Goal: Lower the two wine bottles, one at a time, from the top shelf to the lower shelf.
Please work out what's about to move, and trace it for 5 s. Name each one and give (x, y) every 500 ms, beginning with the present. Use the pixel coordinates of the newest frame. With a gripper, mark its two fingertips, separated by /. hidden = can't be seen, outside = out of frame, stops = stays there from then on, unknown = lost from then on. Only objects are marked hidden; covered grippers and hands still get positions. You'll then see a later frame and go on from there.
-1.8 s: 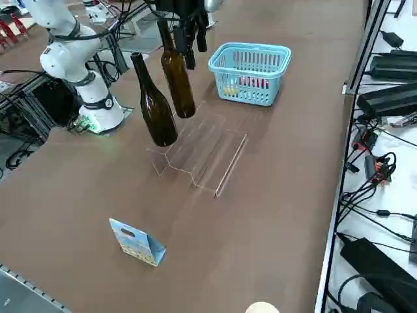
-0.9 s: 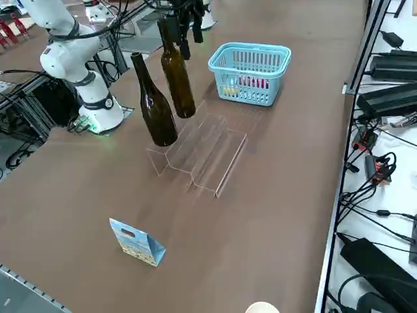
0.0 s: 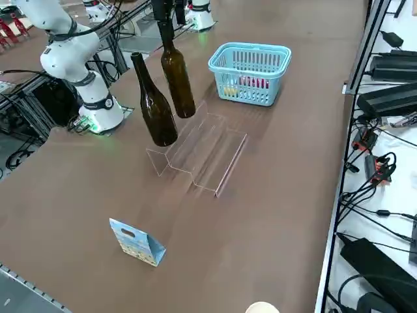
gripper: (171, 39)/(182, 25) (166, 42)/(178, 29) (163, 40)/(175, 28) (159, 38)/(171, 27) (157, 39)/(168, 28) (158, 39)/(167, 31) (158, 39)/(167, 31) (159, 40)/(168, 31) (160, 40)/(169, 31) (162, 40)/(169, 32) (165, 39)/(170, 34)

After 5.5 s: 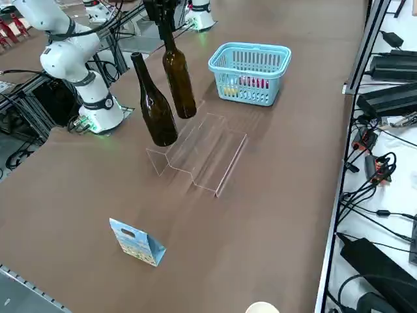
slim brown wine bottle: (178, 73) (190, 73) (203, 77) (217, 82) (232, 88) (230, 95) (228, 102) (225, 109) stops
gripper: (165, 39)/(171, 33) (175, 37)/(180, 31) (191, 39)/(195, 34) (209, 41)/(211, 36) (223, 56)/(225, 50) (226, 70)/(227, 64) (222, 80)/(223, 74) (221, 82)/(222, 75) (222, 83)/(224, 70) (227, 73)/(229, 58) (222, 51)/(225, 36)

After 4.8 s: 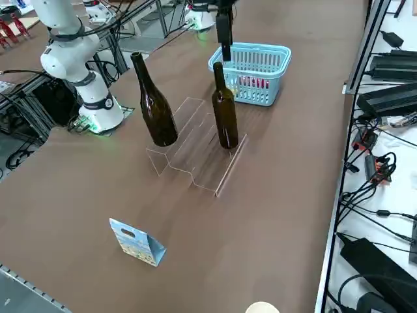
gripper: (227, 61)/(229, 46) (215, 40)/(219, 26) (183, 32)/(191, 17) (155, 45)/(168, 31) (137, 64)/(153, 47) (133, 69)/(148, 53) (129, 74)/(144, 58) (131, 76)/(144, 62) (133, 77)/(145, 64) (134, 77)/(145, 65) (138, 75)/(144, 68)

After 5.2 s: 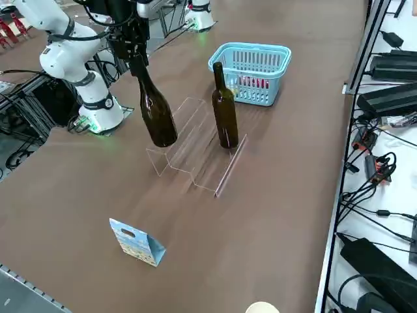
wide dark wine bottle: (156, 106) (173, 110) (190, 114) (203, 120) (210, 127) (212, 133) (212, 139) (211, 145) stops
gripper: (138, 75)/(144, 68) (147, 70)/(153, 63) (171, 72)/(174, 65) (192, 86)/(193, 79) (201, 99)/(201, 91) (205, 111)/(205, 103) (206, 118)/(206, 109) (206, 121)/(206, 113) (205, 122)/(206, 111) (211, 102)/(211, 83) (204, 54)/(207, 36)

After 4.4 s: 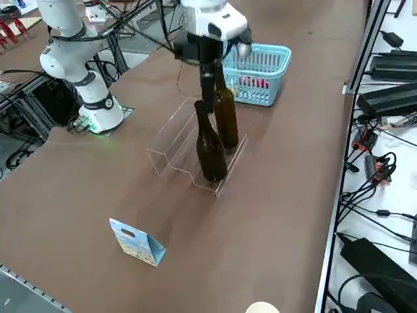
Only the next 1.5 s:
gripper: (209, 113)/(209, 93) (209, 66)/(210, 49) (191, 26)/(200, 9) (189, 36)/(203, 19)

